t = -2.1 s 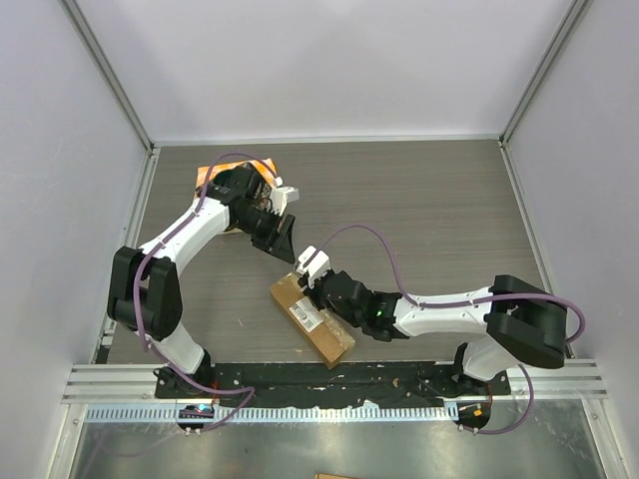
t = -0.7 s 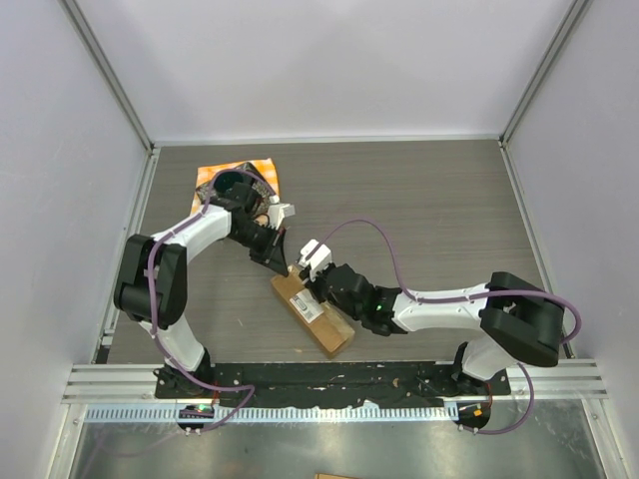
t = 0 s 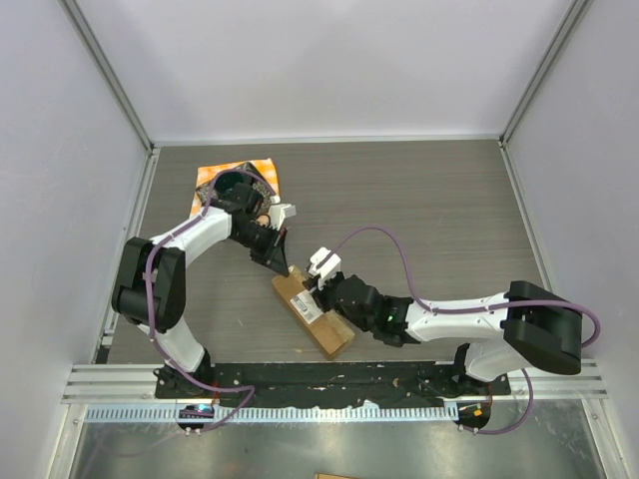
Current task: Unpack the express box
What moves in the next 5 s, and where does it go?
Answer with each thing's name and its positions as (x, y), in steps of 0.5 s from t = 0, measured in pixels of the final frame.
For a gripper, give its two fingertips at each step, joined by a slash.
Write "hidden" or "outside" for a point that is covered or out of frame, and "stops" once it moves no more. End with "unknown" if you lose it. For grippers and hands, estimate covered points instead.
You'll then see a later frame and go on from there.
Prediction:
robot's right gripper: (305, 281)/(309, 277) (306, 276)/(310, 272) (303, 278)/(307, 274) (307, 280)/(311, 277) (310, 285)/(314, 281) (310, 286)/(314, 282) (310, 284)/(314, 280) (312, 275)/(316, 272) (315, 283)/(319, 279) (316, 283)/(320, 280) (319, 290)/(323, 287)

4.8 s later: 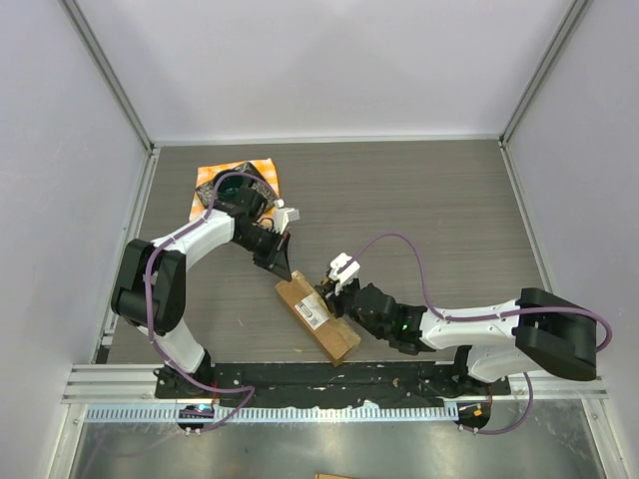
brown cardboard express box: (318, 318) (318, 321) (314, 325) (311, 328) (307, 328) (303, 317) (305, 314) (305, 314) (302, 316) stops
yellow utility knife: (324, 283) hidden hidden hidden (336, 322) hidden hidden hidden hidden (338, 302) (338, 305)
robot's left gripper: (289, 277)/(289, 277) (290, 279)/(290, 279) (288, 279)/(289, 279) (288, 286)/(289, 286) (283, 278)/(283, 278) (280, 270)/(280, 270) (274, 244)/(282, 248) (287, 260)/(294, 263) (289, 274)/(290, 274) (282, 272)/(288, 275) (269, 246)/(280, 252)
robot's right gripper: (317, 286)/(322, 282) (327, 302)/(331, 299) (333, 321)/(337, 317) (336, 333)/(341, 330) (327, 324)/(331, 321) (321, 316)/(326, 313) (331, 311)/(335, 307) (326, 311)/(330, 308) (325, 306)/(329, 302) (329, 307)/(333, 303) (329, 310)/(333, 306)

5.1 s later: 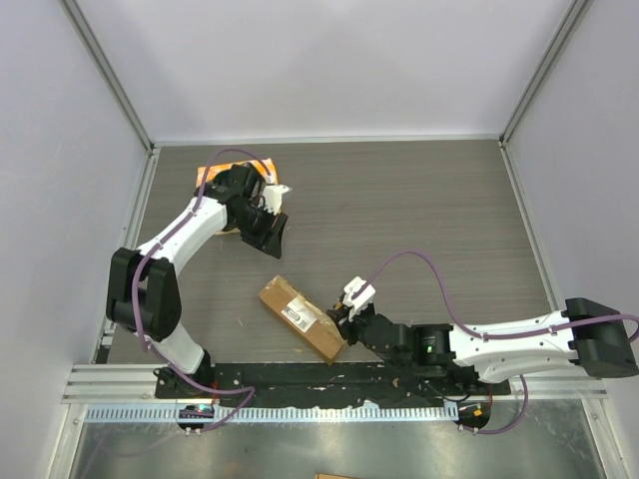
robot's left gripper: (269, 249)/(280, 255) (270, 269)/(280, 274) (268, 267)/(281, 274) (261, 282)/(275, 289) (273, 287)/(273, 288) stops
robot's right gripper: (329, 311)/(333, 307) (330, 312)/(335, 309) (328, 317)/(332, 313) (328, 318)/(332, 314) (328, 323)/(332, 319) (333, 336)/(337, 332) (337, 340)/(341, 336) (333, 338)/(337, 334) (338, 340)/(342, 336) (319, 302)/(323, 299) (299, 284)/(303, 281)

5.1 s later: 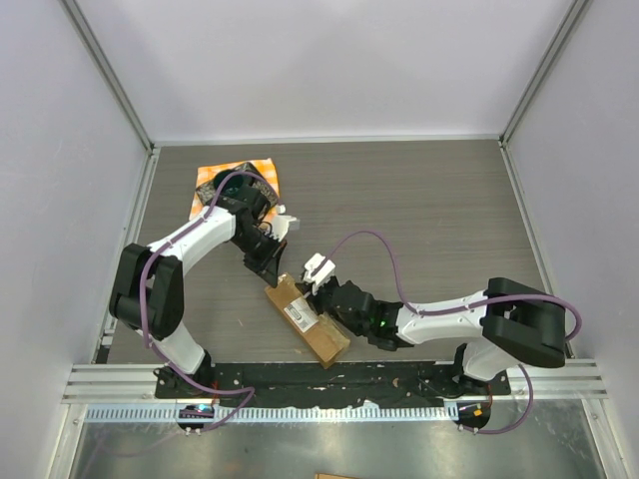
brown cardboard express box: (308, 320) (308, 320) (308, 320) (307, 322) (302, 329) (298, 335) (300, 333) (304, 332) (307, 334) (306, 328) (304, 320)
robot's right gripper: (297, 283)/(301, 279) (289, 276)/(293, 272) (291, 275)/(295, 271) (293, 280)/(297, 276) (301, 293)/(305, 289) (300, 308)/(304, 304) (312, 315)/(317, 312) (321, 315)/(326, 313) (326, 318)/(330, 316) (325, 323)/(330, 320) (325, 316)/(329, 312)

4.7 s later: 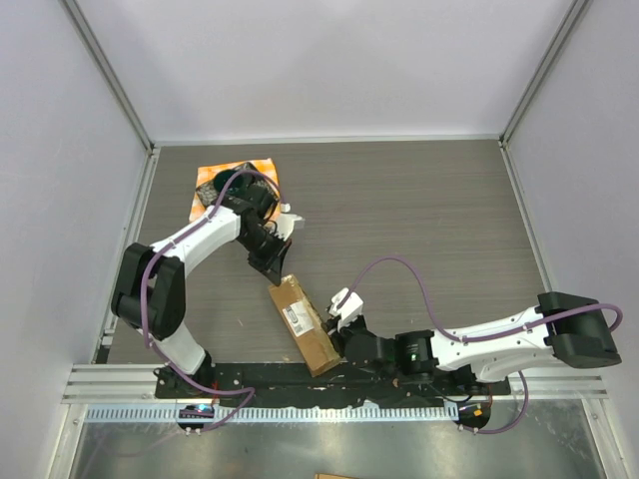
brown cardboard express box: (305, 325) (303, 315) (302, 309) (303, 309) (303, 309) (303, 309) (303, 309) (304, 315) (307, 320) (307, 315) (304, 308)
yellow utility knife: hidden hidden (339, 307) (335, 297) (332, 297) (331, 298) (330, 299) (333, 304) (344, 310) (357, 308) (357, 295)
robot's left gripper: (278, 282)/(278, 282) (276, 268)/(276, 268) (277, 268)/(277, 268) (277, 269)/(277, 270) (277, 269)/(277, 270) (277, 270)/(277, 270) (277, 270)/(277, 270) (279, 271)/(280, 272) (282, 275)/(282, 275) (280, 272)/(280, 272) (280, 266)/(281, 266)
robot's right gripper: (323, 324)/(328, 320) (328, 315)/(332, 311) (329, 306)/(334, 303) (324, 300)/(328, 297) (322, 301)/(327, 297) (321, 301)/(325, 298) (319, 304)/(324, 301) (324, 310)/(328, 307) (328, 318)/(332, 315) (347, 324)/(351, 321) (345, 297)/(350, 294)

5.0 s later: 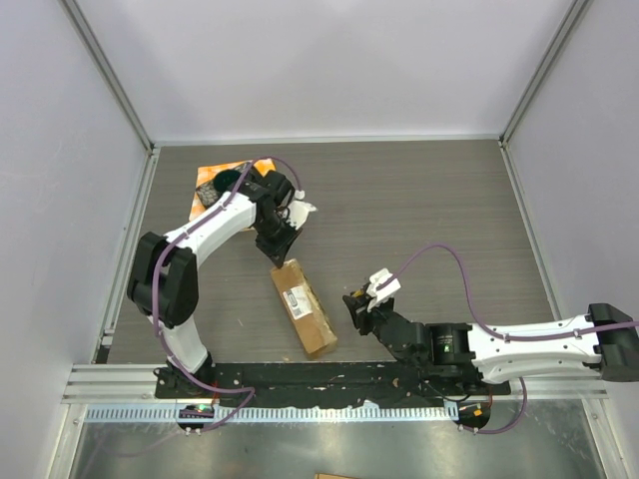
yellow utility knife: (356, 293) (345, 300) (337, 304) (333, 304) (332, 304) (330, 304) (326, 304) hidden hidden (326, 291) (329, 292)
robot's left gripper: (281, 265)/(281, 265) (286, 253)/(294, 260) (284, 272)/(291, 279) (284, 275)/(290, 281) (285, 277)/(290, 282) (286, 278)/(290, 282) (287, 279)/(289, 282) (287, 282)/(288, 283) (287, 286)/(288, 287) stops
robot's right gripper: (345, 297)/(350, 294) (336, 305)/(340, 302) (323, 307)/(328, 303) (322, 308)/(326, 305) (320, 308)/(325, 305) (319, 308)/(323, 305) (314, 308)/(318, 305) (326, 314)/(330, 311) (324, 312)/(329, 309) (321, 296)/(326, 293) (319, 294)/(323, 291)

